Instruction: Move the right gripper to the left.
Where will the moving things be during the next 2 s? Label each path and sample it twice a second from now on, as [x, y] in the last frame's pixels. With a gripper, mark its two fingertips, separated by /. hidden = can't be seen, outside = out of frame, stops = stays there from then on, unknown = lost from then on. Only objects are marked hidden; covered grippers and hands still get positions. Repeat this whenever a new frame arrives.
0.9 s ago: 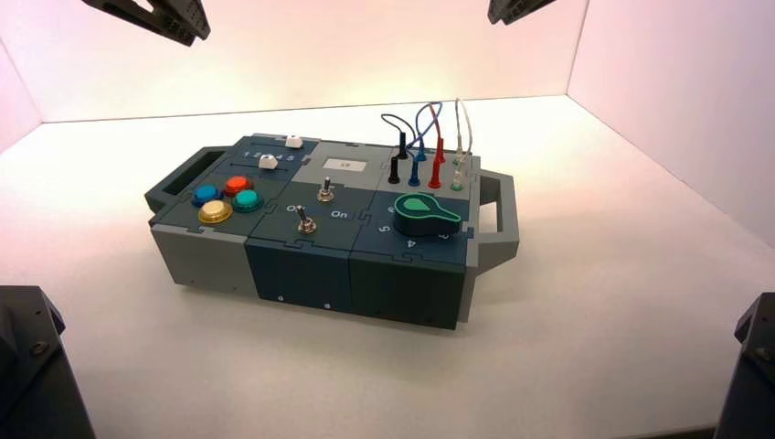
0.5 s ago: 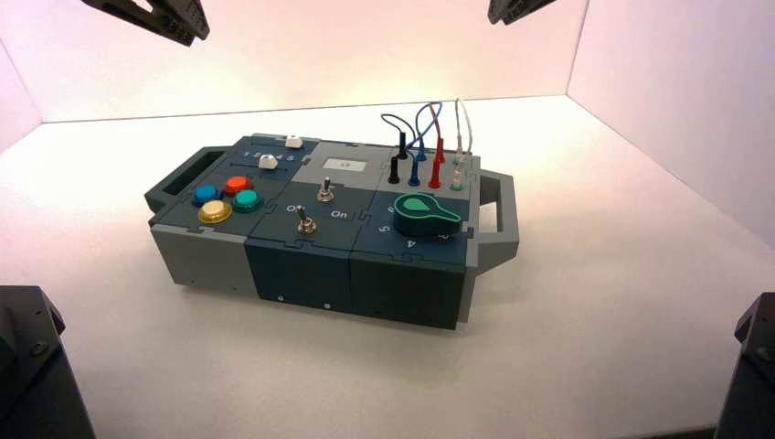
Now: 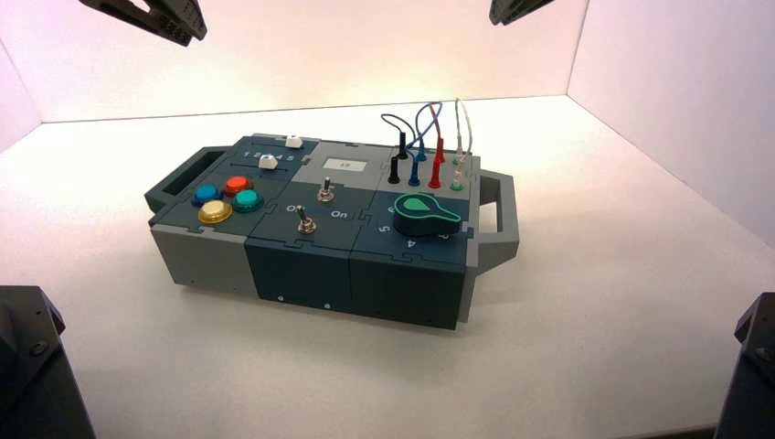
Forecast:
robot's left gripper: [164, 31]/[194, 20] [164, 32]/[194, 21] [151, 27]/[181, 16] stops
robot's right gripper: [493, 5]/[520, 10] [481, 2]/[481, 2] outside outside outside

